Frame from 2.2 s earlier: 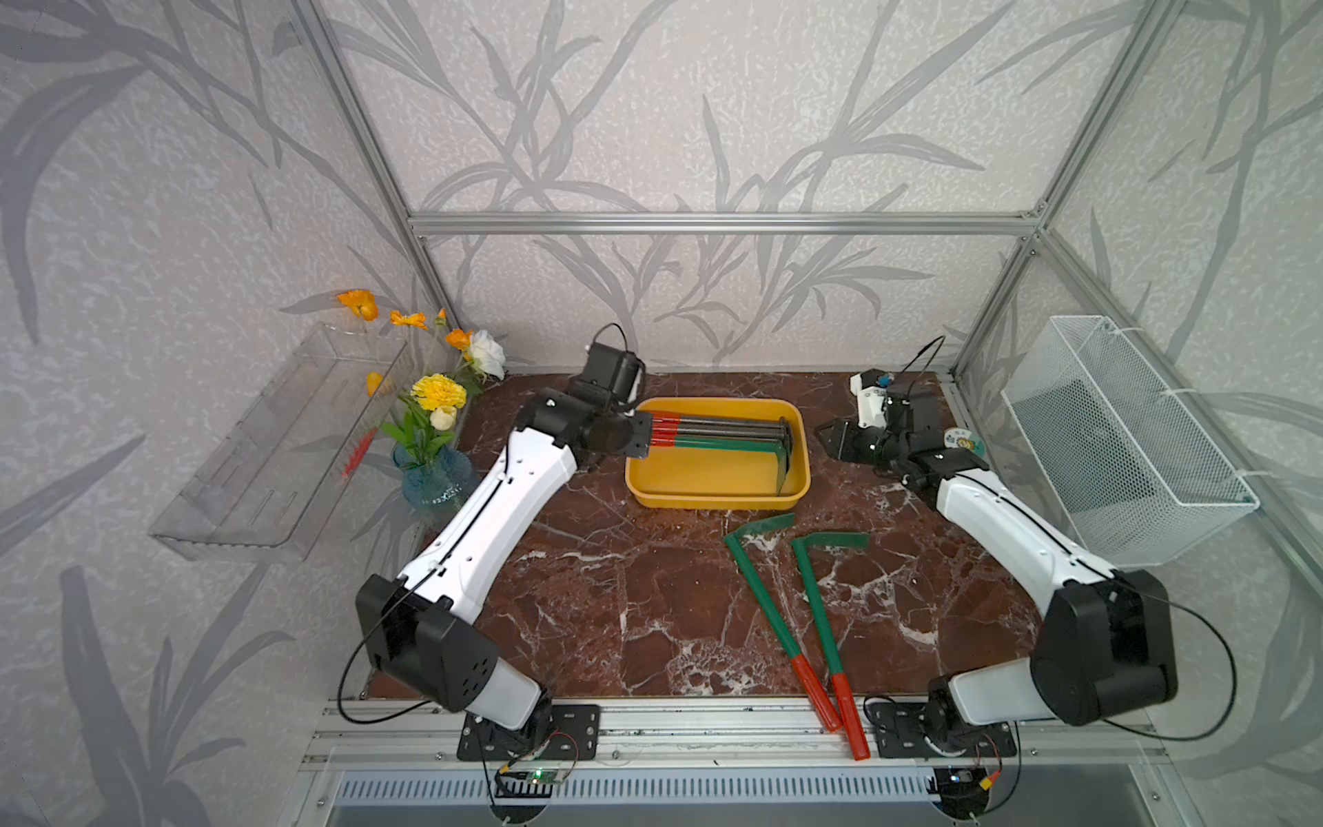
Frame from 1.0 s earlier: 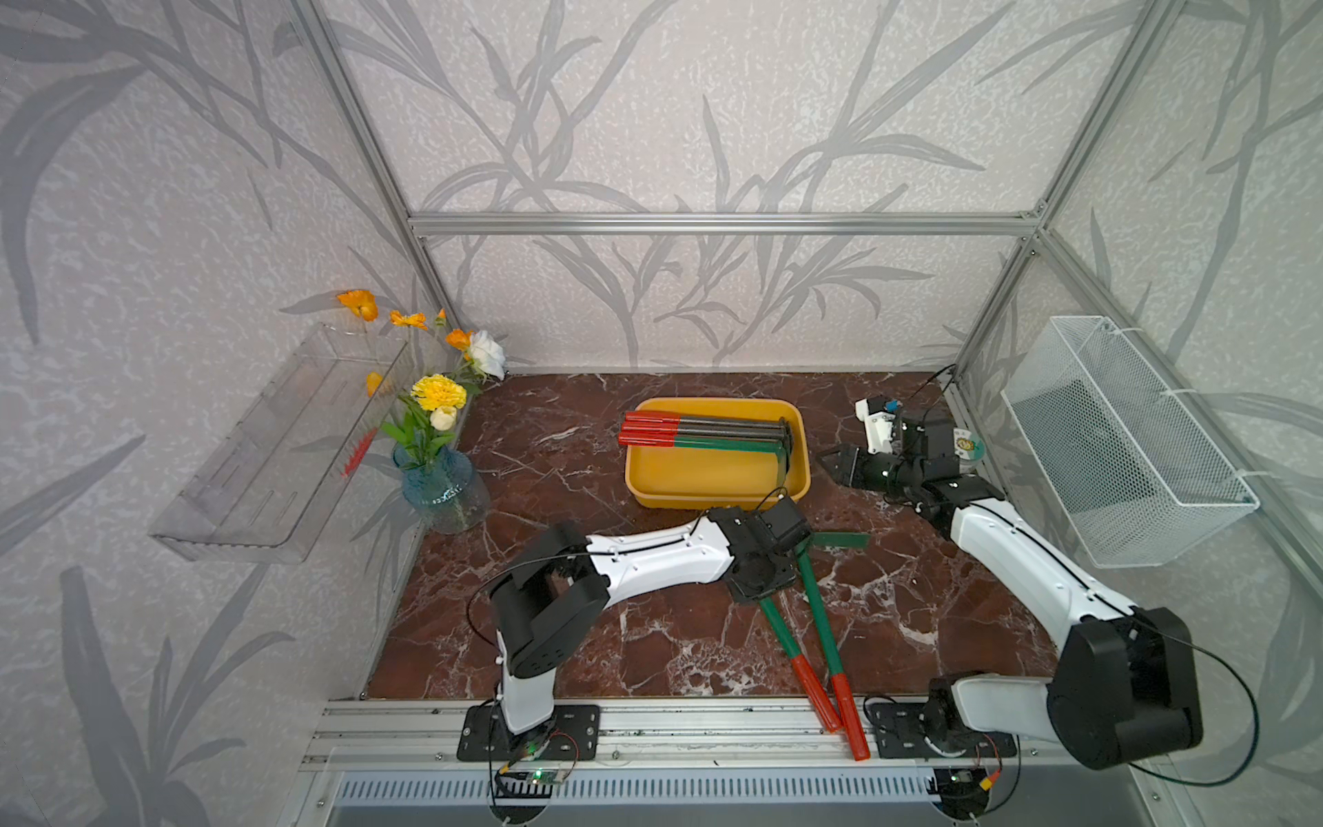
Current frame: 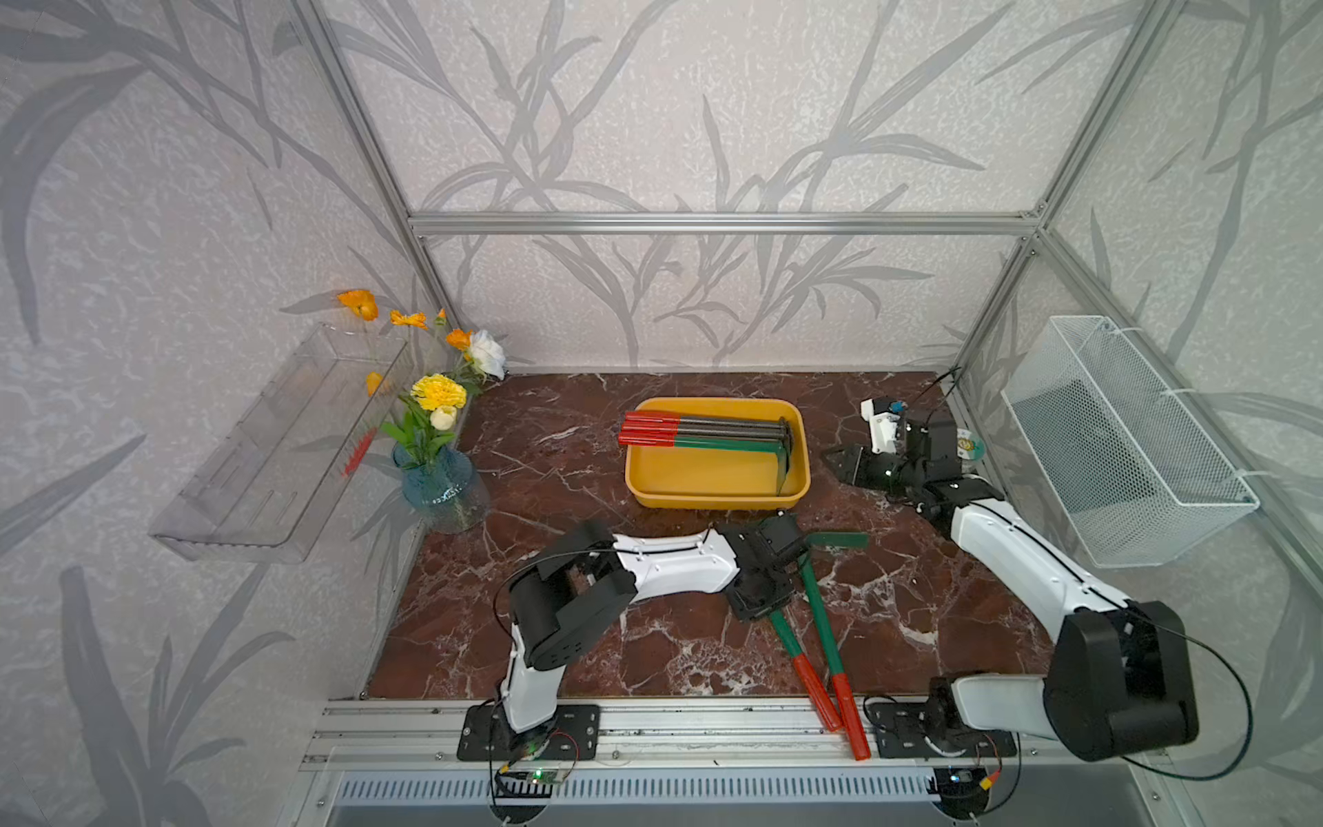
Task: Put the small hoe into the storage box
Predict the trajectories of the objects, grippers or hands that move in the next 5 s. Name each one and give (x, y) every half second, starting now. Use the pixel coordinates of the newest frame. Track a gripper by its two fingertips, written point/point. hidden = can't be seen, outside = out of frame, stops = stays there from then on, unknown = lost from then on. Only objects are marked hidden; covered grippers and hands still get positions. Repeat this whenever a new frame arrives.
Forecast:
green hoe with red handle: (781, 618) (769, 621) (728, 600) (676, 567) (637, 577) (637, 577) (638, 579) (643, 585) (655, 589) stops
robot's left gripper: (768, 613)/(780, 606) (765, 615)/(774, 611) (738, 555)/(748, 557) (680, 509)/(680, 510) (626, 542)/(646, 551) (629, 573)/(650, 585) (632, 570)/(651, 582) (648, 577)/(662, 586) (663, 579)/(670, 584) (655, 580)/(673, 590) (649, 596)/(662, 603)
robot's right gripper: (821, 454)/(834, 457) (823, 453)/(836, 456) (825, 455)/(837, 458) (820, 450)/(833, 448) (784, 485)/(797, 479) stops

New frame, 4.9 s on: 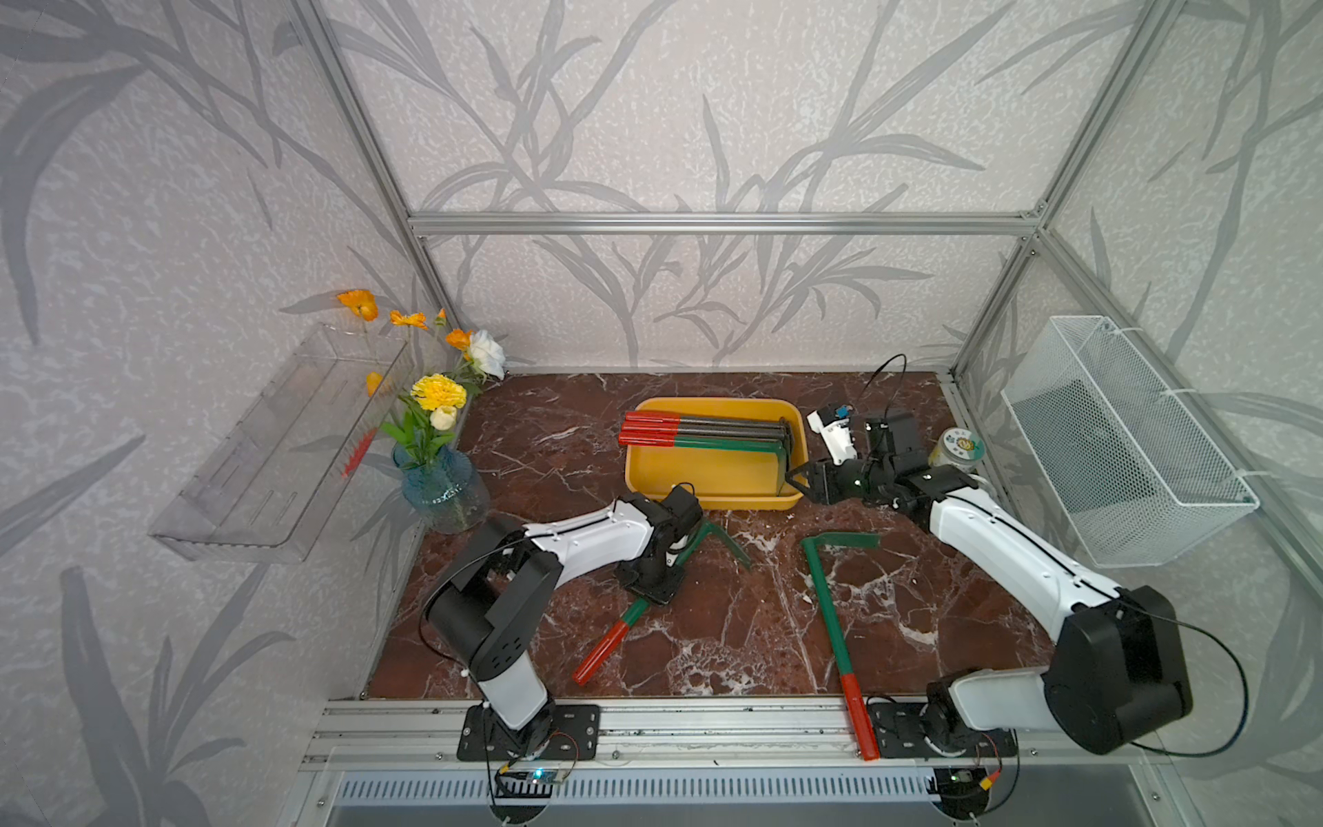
green hoe with red handle: (657, 589) (668, 595) (694, 564) (703, 547) (696, 553) (692, 546) (693, 527) (700, 486) (696, 502) (693, 536) (695, 558)
robot's left gripper: (647, 596)/(665, 605) (662, 602)/(669, 607) (695, 569)/(702, 575) (710, 550)/(715, 558) (699, 555)/(703, 564) (694, 546)/(697, 555) (690, 525)/(695, 534) (690, 486)/(697, 492) (699, 480)/(704, 483) (698, 472)/(698, 472) (662, 478)/(671, 481)
robot's right gripper: (787, 477)/(800, 472) (786, 479)/(799, 474) (779, 482)/(791, 471) (776, 496)/(783, 475) (764, 490)/(768, 468) (754, 517)/(754, 496) (775, 445)/(790, 431) (766, 453)/(782, 456) (725, 464)/(735, 473) (712, 463)/(721, 473) (701, 476)/(713, 482)

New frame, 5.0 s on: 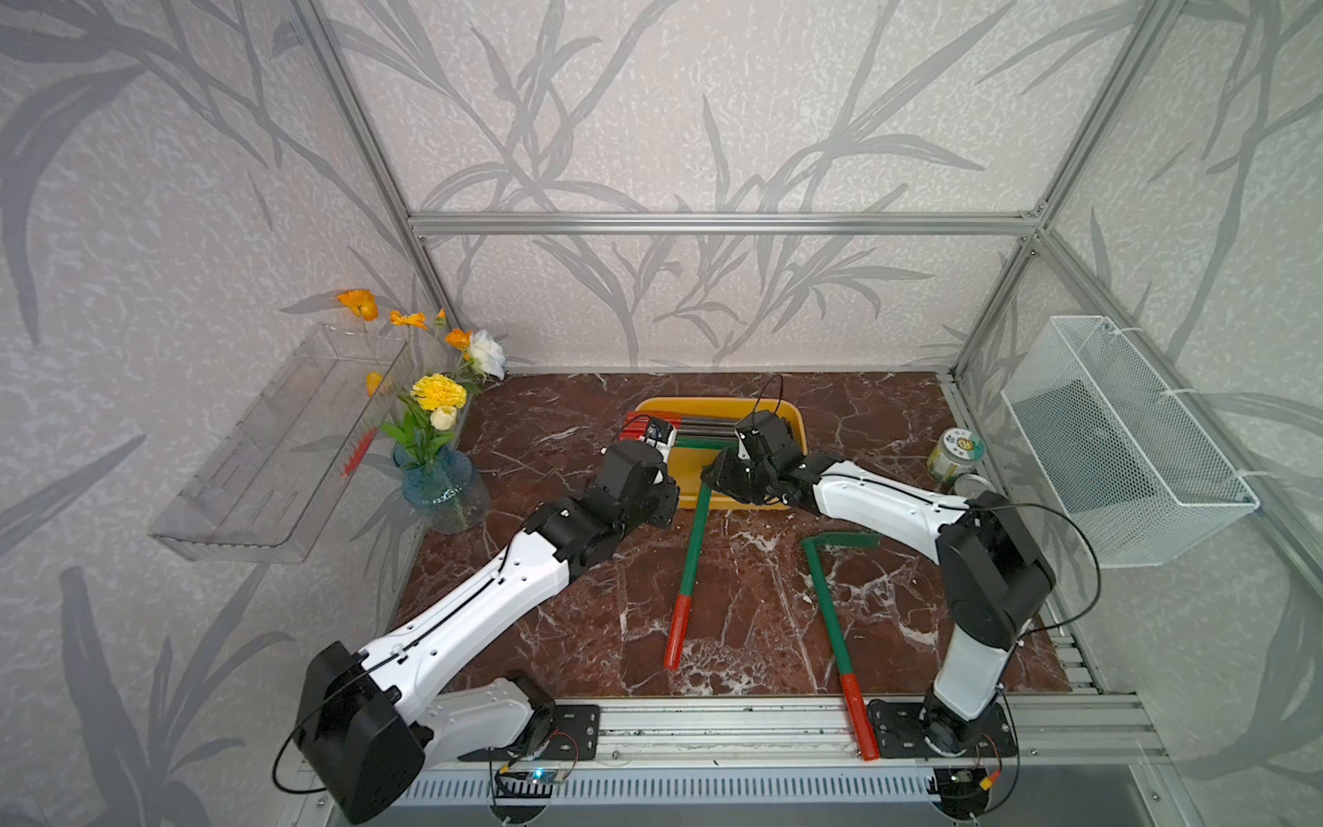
green hoe with red handle: (695, 558) (695, 560) (692, 558) (687, 507) (689, 480) (693, 459) (697, 438) (695, 407) stops
robot's left gripper: (662, 478)/(671, 481) (648, 481)/(663, 485) (644, 496)/(659, 499) (664, 494)/(679, 495) (683, 504)/(695, 498) (660, 475)/(670, 463) (666, 453)/(674, 440) (659, 451)/(667, 437) (662, 448)/(670, 431) (660, 431)/(667, 415) (661, 420)/(663, 417)
robot's right gripper: (701, 476)/(713, 482) (694, 484)/(707, 489) (693, 479)/(701, 483) (707, 424)/(714, 428) (736, 386)/(741, 391) (743, 368)/(745, 371) (747, 369)/(749, 372) (748, 339)/(750, 341) (750, 338)/(751, 341) (756, 348)/(757, 351) (754, 368)/(754, 371)

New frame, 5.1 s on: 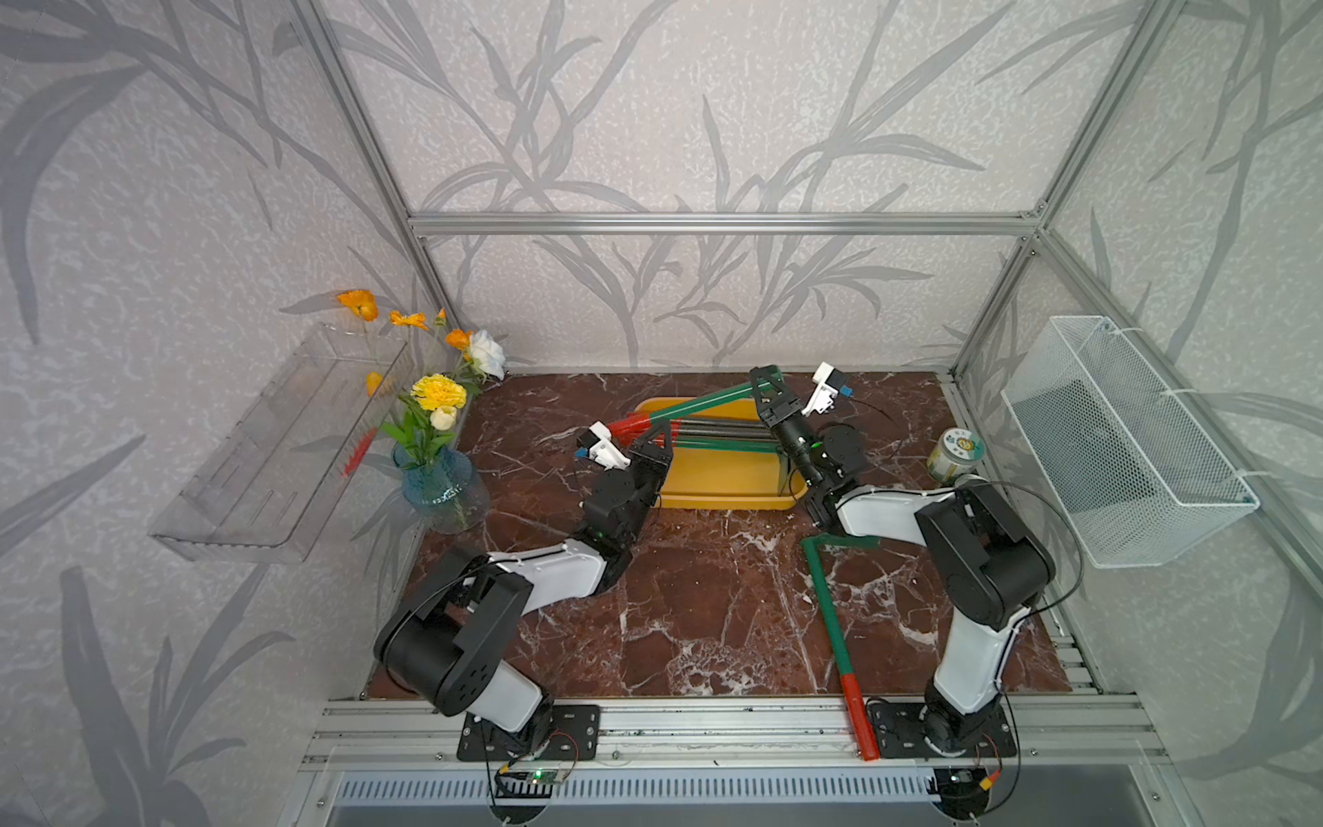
green hoe with red handle: (690, 407) (689, 407) (688, 405) (688, 399) (688, 390) (686, 364) (698, 418) (718, 431) (715, 444) (712, 452) (711, 458)
robot's left gripper: (664, 422)/(665, 419) (668, 416)/(672, 402) (665, 400)/(668, 388) (666, 392)/(670, 383) (666, 385)/(671, 376) (657, 350)/(661, 343) (691, 404)/(702, 402) (710, 416)/(719, 416) (711, 427)/(718, 428) (705, 435)/(713, 437) (701, 456)/(708, 457)
robot's right gripper: (752, 373)/(753, 375) (752, 377)/(753, 380) (753, 379)/(753, 382) (756, 376)/(755, 379) (747, 392)/(746, 397) (742, 443)/(750, 454) (864, 405)/(879, 406) (825, 440)/(842, 444) (823, 437)/(838, 441) (799, 444)/(811, 449) (767, 454)/(780, 455)

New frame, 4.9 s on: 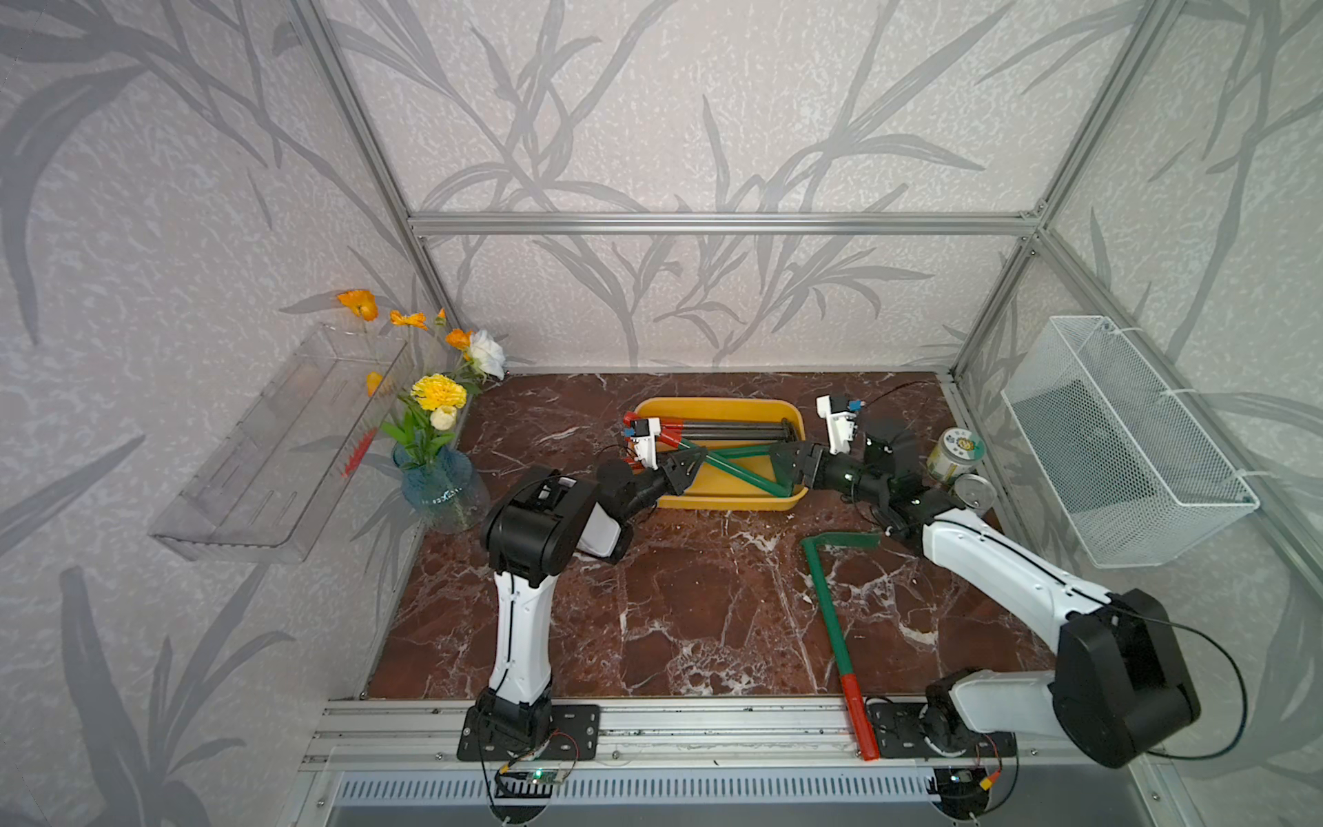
green hoe with red handle: (711, 457) (711, 463) (711, 463) (711, 463) (709, 463) (709, 464) (709, 472) (709, 481) (709, 490) stops
robot's left gripper: (701, 451)/(708, 453) (698, 460)/(711, 462) (676, 453)/(708, 451) (651, 475)/(689, 463) (574, 459)/(616, 439) (572, 480)/(613, 458) (573, 486)/(613, 464) (574, 484)/(614, 463) (588, 491)/(624, 471) (600, 478)/(633, 458) (627, 454)/(670, 443)
robot's right gripper: (770, 451)/(783, 453) (761, 469)/(774, 469) (756, 466)/(769, 467) (736, 465)/(747, 466) (683, 427)/(695, 425) (652, 437)/(664, 432) (648, 456)/(659, 451) (649, 469)/(658, 464) (651, 485)/(659, 481) (676, 467)/(686, 462) (787, 477)/(804, 472)

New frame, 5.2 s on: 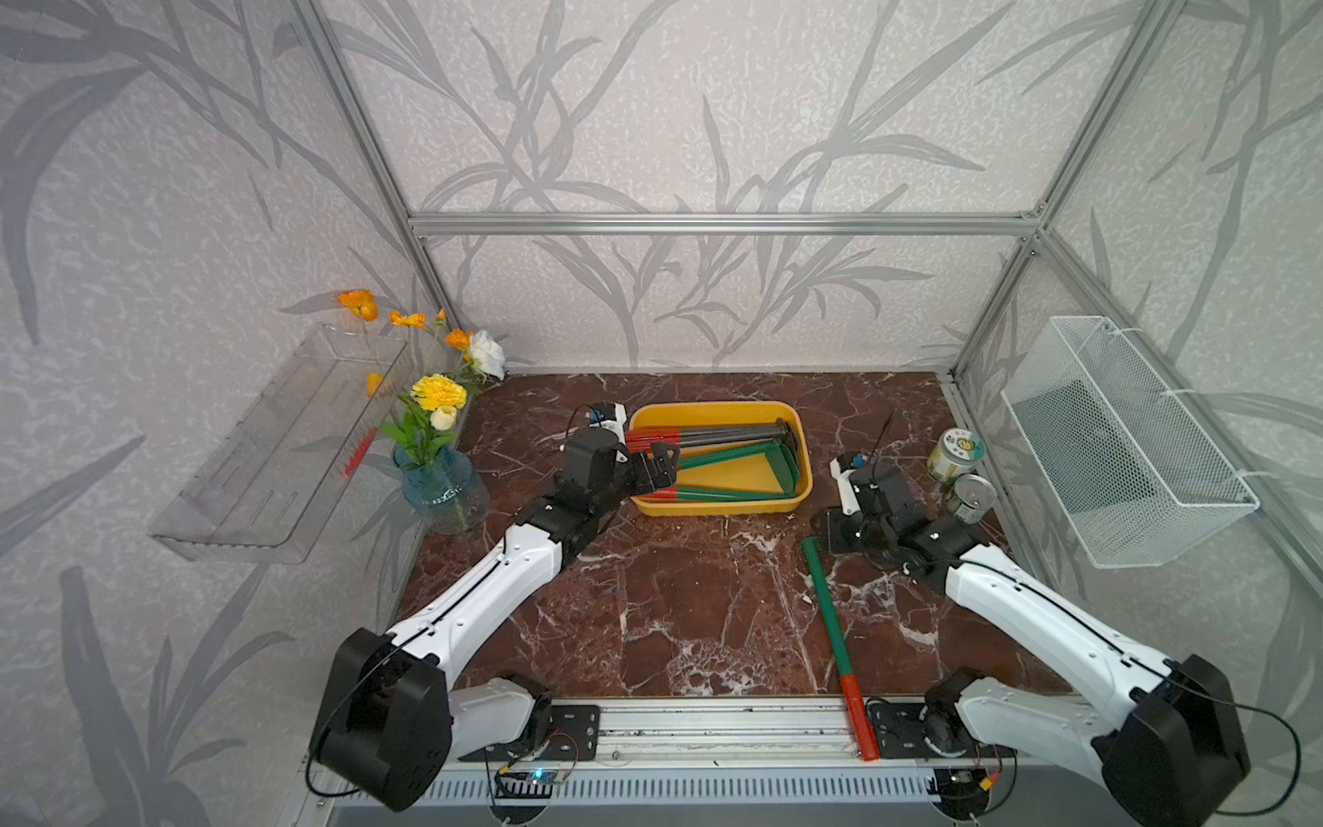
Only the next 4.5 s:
green hoe with red handle: (837, 635) (837, 635) (837, 635) (833, 635) (841, 635) (819, 553) (762, 421) (743, 363) stops
robot's left gripper: (632, 458)/(676, 449) (631, 463)/(674, 453) (627, 470)/(669, 458) (622, 478)/(663, 463) (622, 480)/(662, 464) (640, 478)/(674, 460) (672, 479)/(688, 454) (686, 465)/(697, 439) (704, 406)/(707, 384) (695, 400)/(697, 380)
robot's right gripper: (810, 520)/(831, 519) (824, 555)/(851, 557) (806, 582)/(832, 582) (806, 579)/(811, 578) (811, 573)/(820, 573) (805, 495)/(815, 495) (771, 350)/(779, 352) (772, 305)/(777, 309) (795, 311)/(799, 315) (798, 330)/(801, 334)

